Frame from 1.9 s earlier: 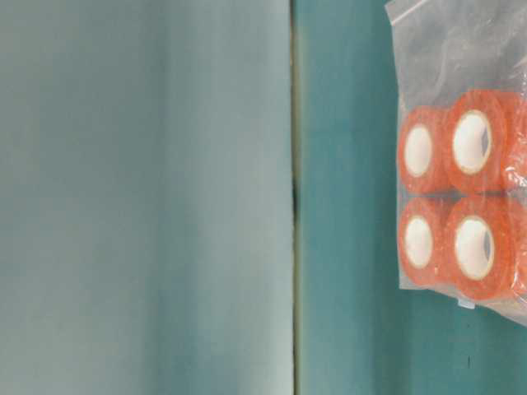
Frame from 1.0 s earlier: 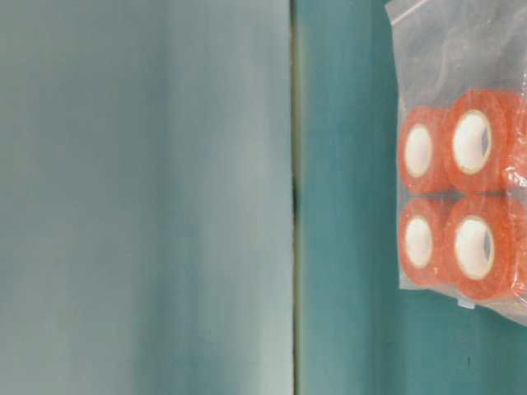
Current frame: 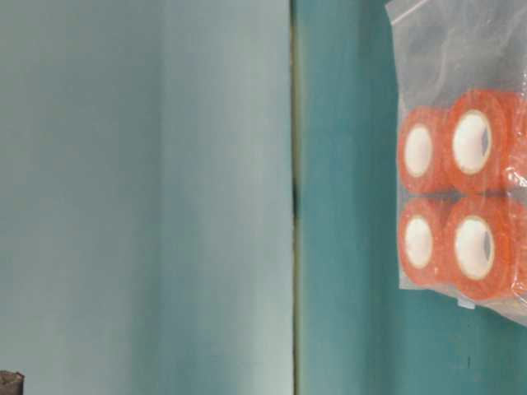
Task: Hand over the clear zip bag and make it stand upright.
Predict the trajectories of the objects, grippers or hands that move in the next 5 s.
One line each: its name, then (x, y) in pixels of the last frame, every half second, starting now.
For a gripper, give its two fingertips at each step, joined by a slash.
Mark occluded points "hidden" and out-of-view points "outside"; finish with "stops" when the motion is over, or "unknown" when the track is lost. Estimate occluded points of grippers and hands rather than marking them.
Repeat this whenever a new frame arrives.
clear zip bag with orange tape rolls: (466, 150) (466, 150) (466, 150) (464, 150) (463, 151) (453, 156) (399, 164) (290, 159) (261, 155) (265, 159) (316, 174)
left gripper: outside (406, 46)/(400, 43) (415, 62)/(457, 12) (436, 49)/(459, 25) (435, 55)/(444, 46) (404, 71)/(411, 65) (324, 106)/(329, 100) (188, 176)/(191, 169) (174, 179)/(174, 173) (183, 180)/(180, 175) (222, 177)/(219, 174)
right gripper: (21, 377)/(15, 374) (15, 384)/(8, 382) (15, 387)/(8, 383) (12, 388)/(6, 385) (21, 390)/(14, 387) outside outside outside outside outside outside

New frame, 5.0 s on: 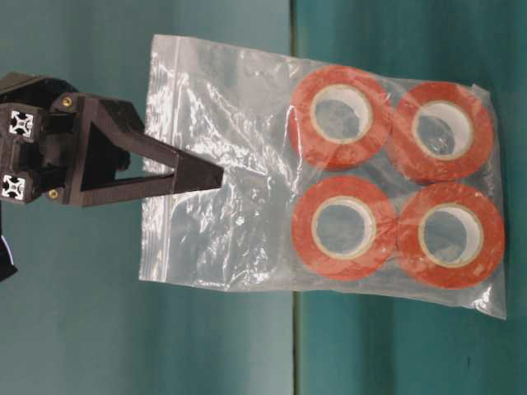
clear zip bag with orange tape rolls: (316, 174) (283, 156) (285, 171) (287, 171) (291, 172) (296, 175) (301, 174) stops
left gripper: (222, 177)/(219, 174) (199, 174)/(196, 171) (209, 173)/(207, 170) (213, 174)/(211, 172) (209, 177)/(207, 175) (211, 184)/(209, 181) (222, 186)/(219, 183) (227, 186)/(225, 183) stops
right gripper: outside outside outside outside outside outside outside outside (388, 305)/(356, 295) (392, 260)/(362, 257) (396, 215)/(367, 218)

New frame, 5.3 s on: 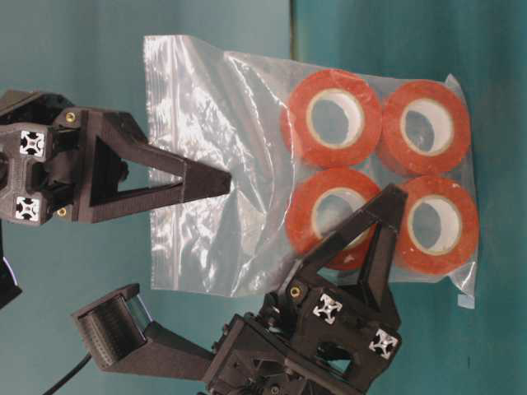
left gripper: (231, 183)/(227, 180) (234, 181)/(231, 179) (236, 183)/(230, 180) (177, 214)/(157, 218) (117, 245)/(83, 256) (59, 274)/(11, 292) (48, 248)/(2, 258) (50, 210)/(6, 216) (10, 176)/(6, 174) (16, 165)/(18, 161) (39, 167)/(44, 163)
right gripper: (399, 189)/(371, 196) (396, 187)/(379, 191) (396, 187)/(380, 191) (396, 187)/(381, 191) (397, 188)/(381, 192) (397, 188)/(381, 193) stops

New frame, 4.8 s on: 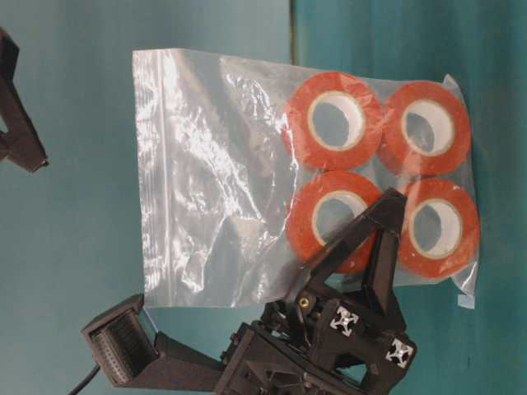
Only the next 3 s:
left gripper: (40, 166)/(44, 163) (38, 167)/(43, 164) (35, 169)/(41, 166) (31, 172)/(37, 169) (28, 175)/(34, 172) stops

